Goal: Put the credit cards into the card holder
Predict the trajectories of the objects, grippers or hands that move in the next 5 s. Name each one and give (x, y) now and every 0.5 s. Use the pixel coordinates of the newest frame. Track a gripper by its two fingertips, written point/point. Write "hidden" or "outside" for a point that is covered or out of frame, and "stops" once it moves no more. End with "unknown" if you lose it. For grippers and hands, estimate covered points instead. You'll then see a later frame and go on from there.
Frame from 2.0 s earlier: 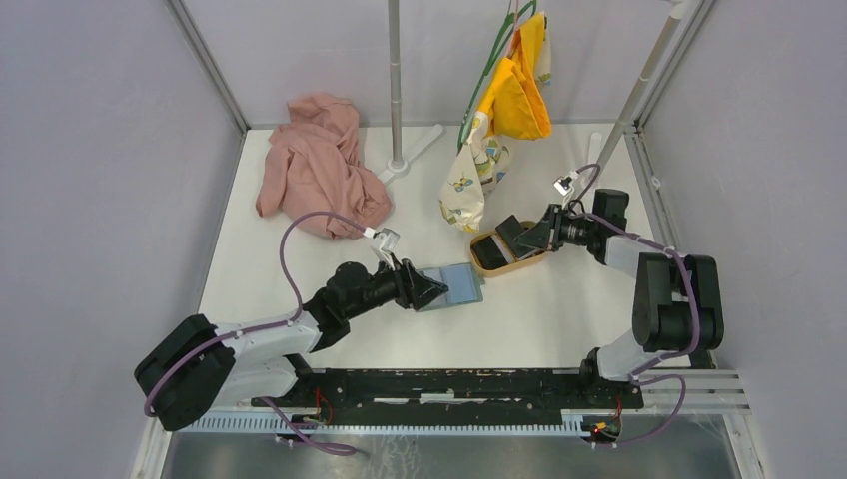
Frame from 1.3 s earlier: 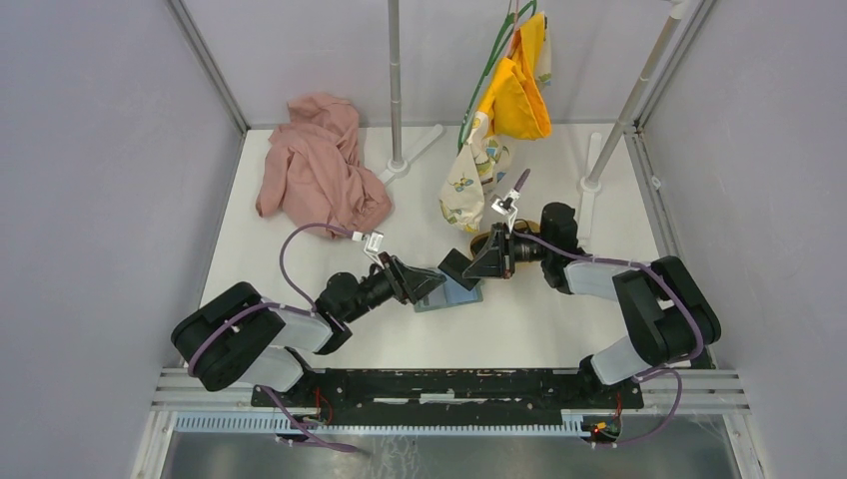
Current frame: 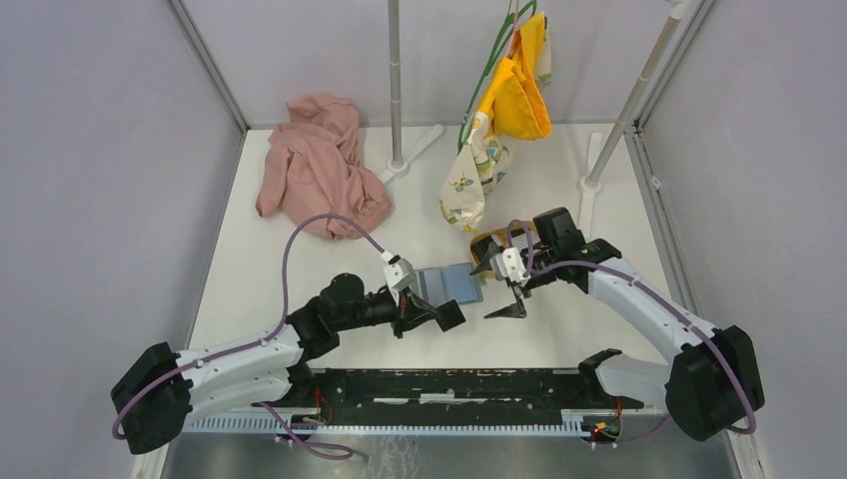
black credit card: (449, 315) (453, 312) (456, 312) (459, 305) (461, 282) (457, 277) (458, 278) (460, 281) (462, 284) (462, 294) (461, 296)
robot's left gripper: (439, 312)/(439, 312) (449, 310)/(449, 310) (452, 311)/(452, 311) (408, 281)/(432, 303) (394, 293)/(417, 299) (396, 289)/(416, 291) (405, 275)/(421, 275) (419, 276)/(421, 276) (422, 284)/(422, 284) (423, 285)/(423, 285) (417, 279)/(424, 280)
robot's right gripper: (483, 315)/(470, 274) (476, 322)/(464, 291) (463, 309)/(461, 304) (466, 289)/(466, 289) (469, 272)/(469, 272) (464, 266)/(464, 266) (467, 266)/(467, 266) (469, 269)/(469, 269) (472, 271)/(472, 271) (470, 282)/(470, 282) (469, 284)/(469, 284)

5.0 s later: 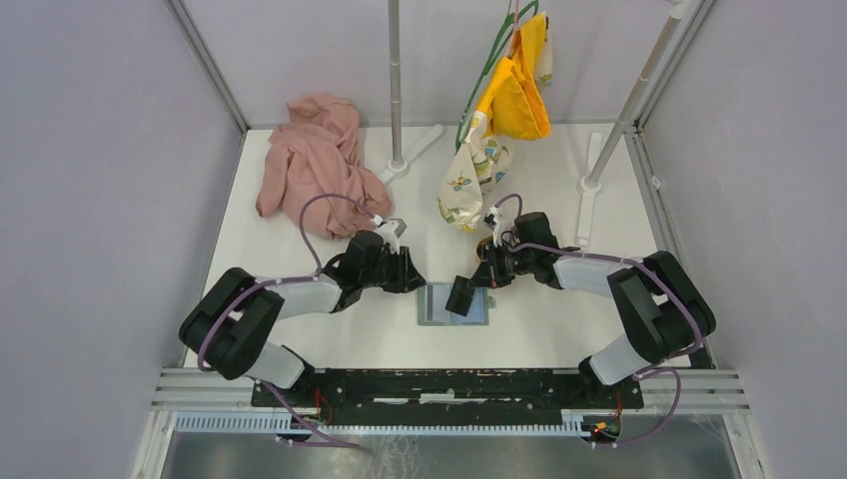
robot's left gripper: (418, 280)/(424, 281) (429, 301)/(430, 301) stops

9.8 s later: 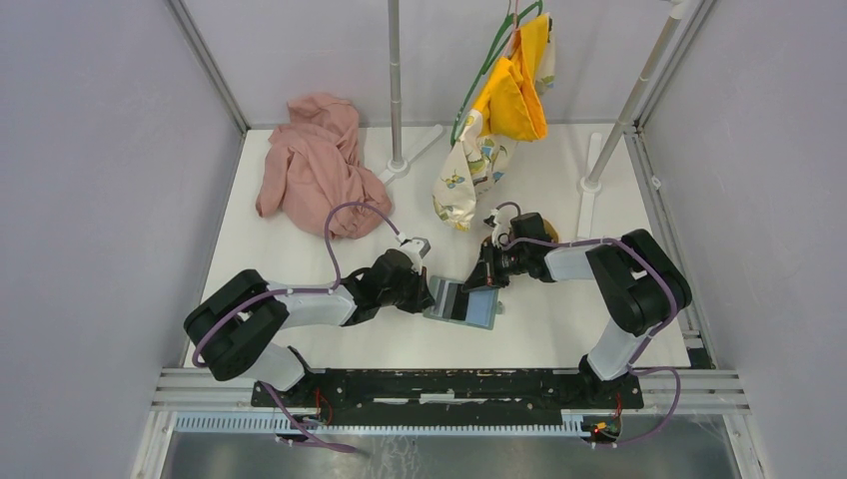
robot's left gripper: (434, 302)/(434, 302) (435, 302)/(435, 302) (438, 301)/(438, 301) (439, 302)/(439, 302) (428, 299)/(431, 299) (433, 291)/(433, 291) (434, 290)/(435, 290) (442, 283)/(446, 284) (479, 292)/(481, 293) (470, 287)/(476, 288) (470, 291)/(474, 292)

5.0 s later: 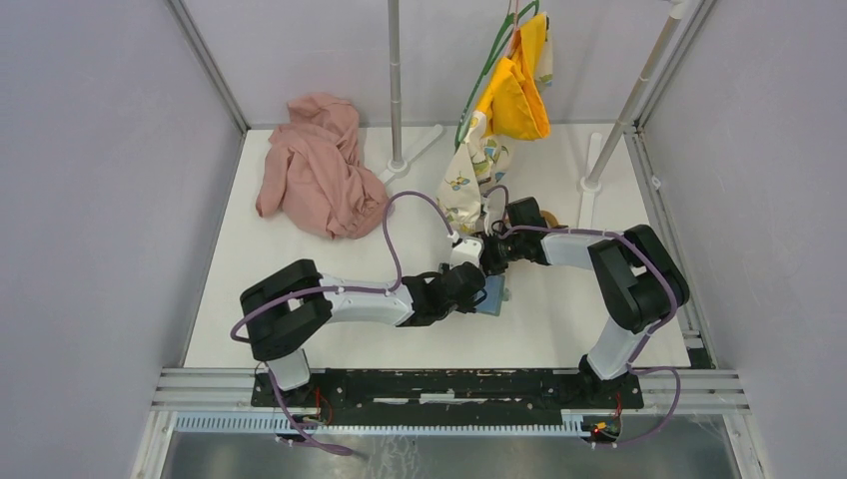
robot's left gripper: (471, 292)/(474, 293) (486, 294)/(486, 294) (469, 287)/(469, 287) (467, 289)/(467, 289) (426, 266)/(441, 269) (431, 264)/(440, 265) (439, 270)/(442, 270) (441, 277)/(443, 277) (430, 293)/(430, 293) (433, 282)/(435, 282) (440, 282)/(442, 283)
robot's right gripper: (459, 279)/(469, 275) (459, 281)/(469, 277) (462, 277)/(473, 272) (470, 276)/(481, 269) (482, 273)/(483, 272) (470, 290)/(470, 290) (472, 285)/(472, 285) (467, 278)/(467, 278) stops

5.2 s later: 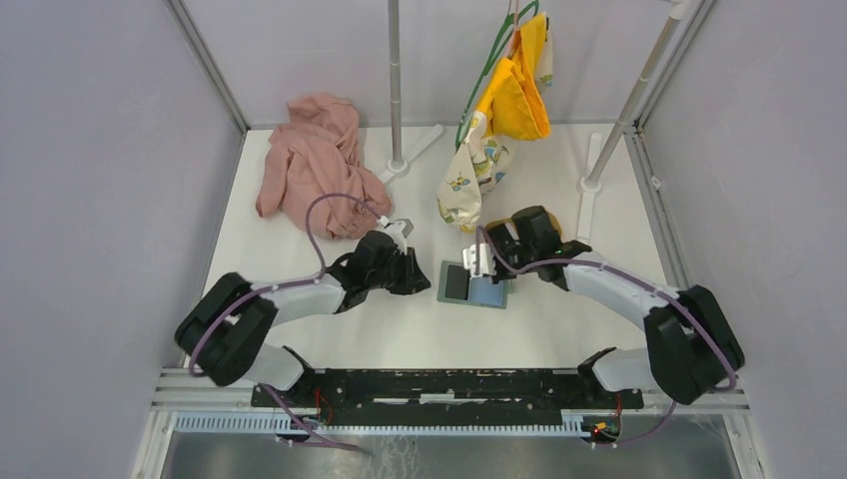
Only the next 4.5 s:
robot's left gripper: (426, 283)/(429, 283) (405, 243)/(427, 250) (414, 254)/(436, 260) (428, 263)/(445, 268) stops
robot's right gripper: (477, 266)/(477, 265) (503, 236)/(521, 208) (500, 232)/(518, 220) (500, 238)/(515, 231) (503, 238)/(519, 230) (500, 241)/(512, 235) (496, 241)/(505, 237) (494, 246)/(503, 245) (502, 242)/(508, 242) (515, 239)/(518, 240)

